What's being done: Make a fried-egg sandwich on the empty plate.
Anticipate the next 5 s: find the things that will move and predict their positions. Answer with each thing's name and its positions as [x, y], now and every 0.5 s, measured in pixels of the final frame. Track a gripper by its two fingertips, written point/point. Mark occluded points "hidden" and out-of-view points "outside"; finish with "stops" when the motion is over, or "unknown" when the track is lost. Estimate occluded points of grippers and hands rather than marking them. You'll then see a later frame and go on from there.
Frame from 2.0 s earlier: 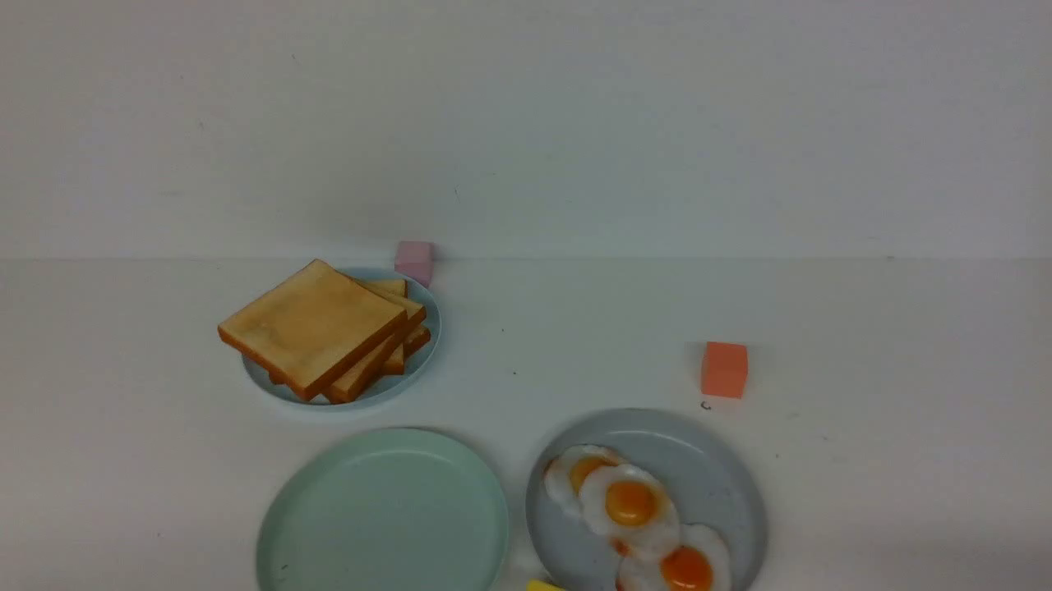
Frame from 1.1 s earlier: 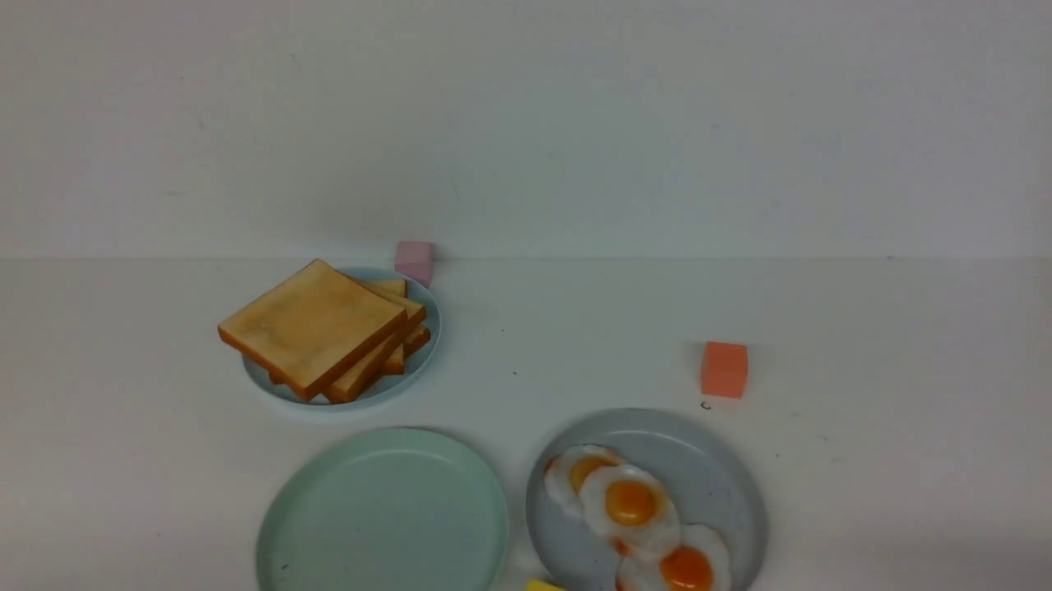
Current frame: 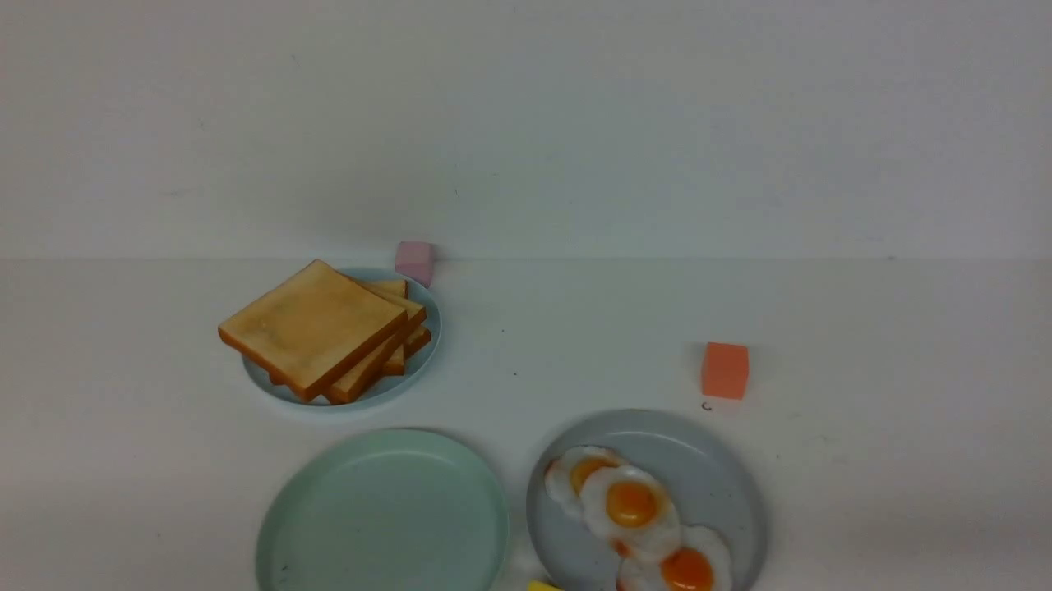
toast slice: [312, 328] [312, 328] [312, 328] [312, 328] [312, 328] [313, 329] [318, 329] [337, 364] [385, 520] [386, 525] [388, 530]
robot's left gripper: outside outside outside [164, 431]/[194, 401] [251, 374]/[292, 333] [264, 372]/[300, 329] [270, 359]/[279, 348] [291, 388]/[305, 385] [329, 522]/[343, 519] [282, 506]/[341, 498] [320, 449]/[352, 464]
robot's right gripper: outside outside outside [865, 430]/[902, 434] [738, 483]/[780, 477] [736, 486]/[779, 482] [735, 489]/[778, 484] [734, 487]/[777, 482] [734, 485]/[777, 480] [725, 451]/[768, 446] [671, 484]/[708, 474]

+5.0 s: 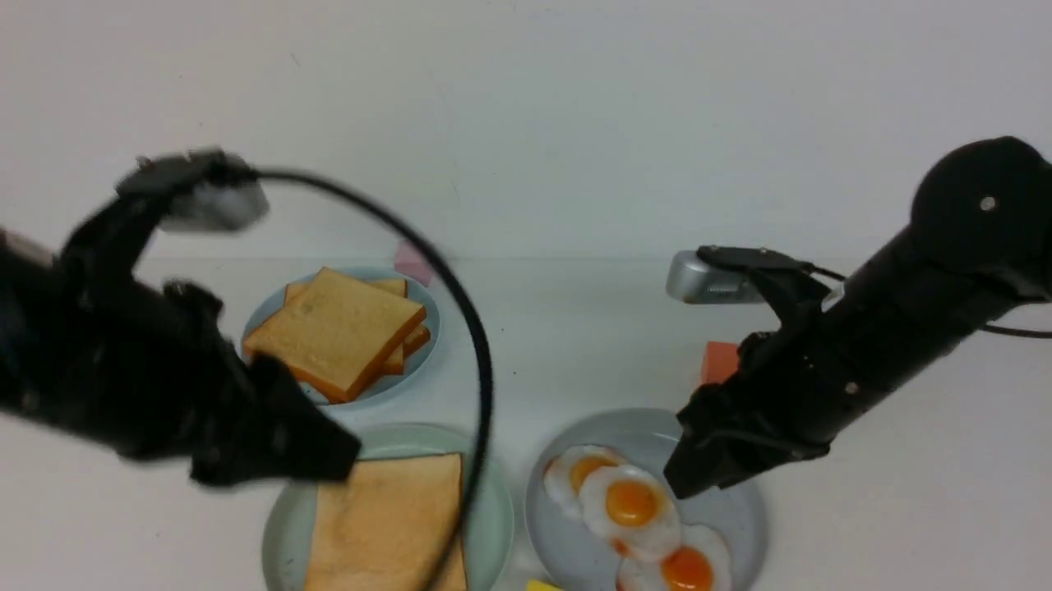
toast slice: [334, 333] [334, 333] [334, 333] [334, 333] [334, 333] [334, 333] [334, 333] [334, 333] [334, 333] [336, 332] [351, 307]
fried egg: [630, 511] [630, 511] [630, 511] [626, 512] [581, 468] [489, 429] [418, 495] [390, 522] stops
robot's left gripper: [320, 449]/[352, 464] [422, 530]/[422, 530] [421, 532]/[421, 532] [417, 529]/[417, 529] [335, 526]/[335, 526] [87, 528]/[88, 528] [82, 529]/[86, 530] [181, 345]/[191, 341] [250, 377]/[279, 345] [300, 378]/[325, 335] [316, 348]/[322, 337]
robot's right gripper: [671, 484]/[708, 474] [666, 462]/[697, 454] [656, 481]/[681, 483] [636, 492]/[657, 495] [655, 453]/[660, 453] [423, 415]/[430, 412] [401, 500]/[432, 487] [640, 232]/[712, 203] [719, 325]/[772, 273] [723, 396]/[768, 337] [726, 404]/[770, 344]

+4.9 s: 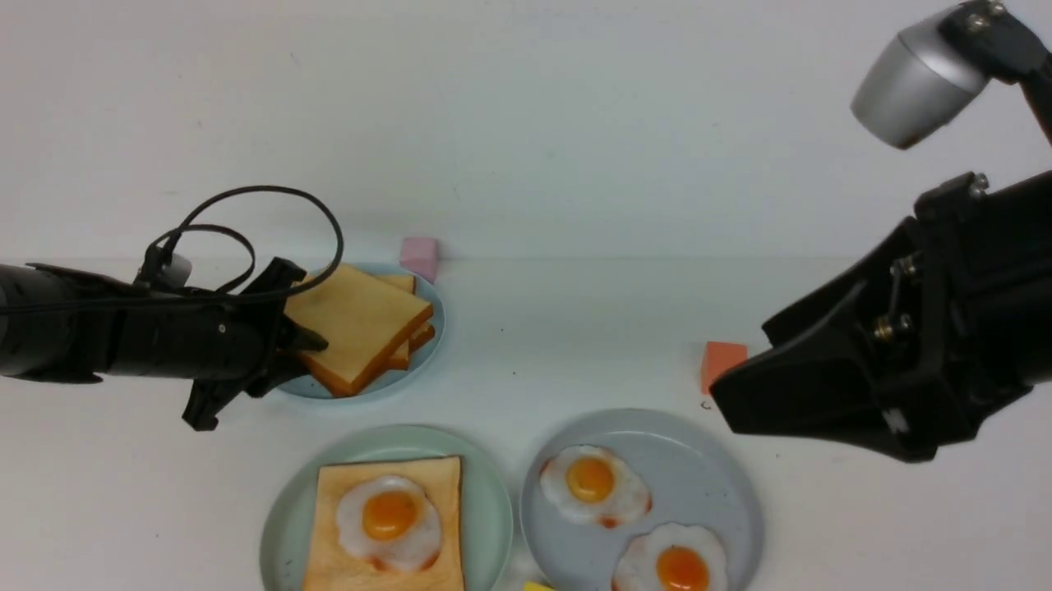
toast slice: [345, 327] [373, 227] [374, 415] [378, 495] [383, 502] [388, 509] stops
toast slice: [348, 325] [327, 369] [332, 375] stops
robot's left gripper: [311, 362]/[322, 343] [317, 248]/[324, 242] [317, 402]/[325, 399] [333, 519]/[341, 516] [270, 490]/[323, 475] [298, 427]/[331, 429] outside outside outside outside outside
robot's right gripper: [726, 404]/[770, 344] [724, 404]/[768, 344] [718, 403]/[761, 345] [717, 402]/[761, 344] [743, 371]/[762, 350] [963, 372]/[964, 372] [1050, 466]/[1050, 465] outside stops

